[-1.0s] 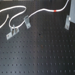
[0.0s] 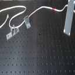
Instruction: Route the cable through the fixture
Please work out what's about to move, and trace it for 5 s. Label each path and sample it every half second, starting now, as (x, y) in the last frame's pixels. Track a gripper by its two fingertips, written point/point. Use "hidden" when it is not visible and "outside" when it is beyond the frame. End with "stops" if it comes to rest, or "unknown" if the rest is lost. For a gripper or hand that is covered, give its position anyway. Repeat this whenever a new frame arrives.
white cable with red band: (30, 16) (30, 16) (30, 15) (30, 15) (30, 15) (30, 14) (30, 14) stops
robot gripper: (72, 11)/(72, 8) (71, 12)/(71, 9) (70, 13)/(71, 11) (69, 14)/(69, 11) (67, 14)/(68, 12) (65, 15)/(66, 12) (65, 15)/(65, 12) (64, 15)/(65, 13) (63, 15)/(64, 13) (62, 16)/(63, 13) (61, 16)/(62, 14)

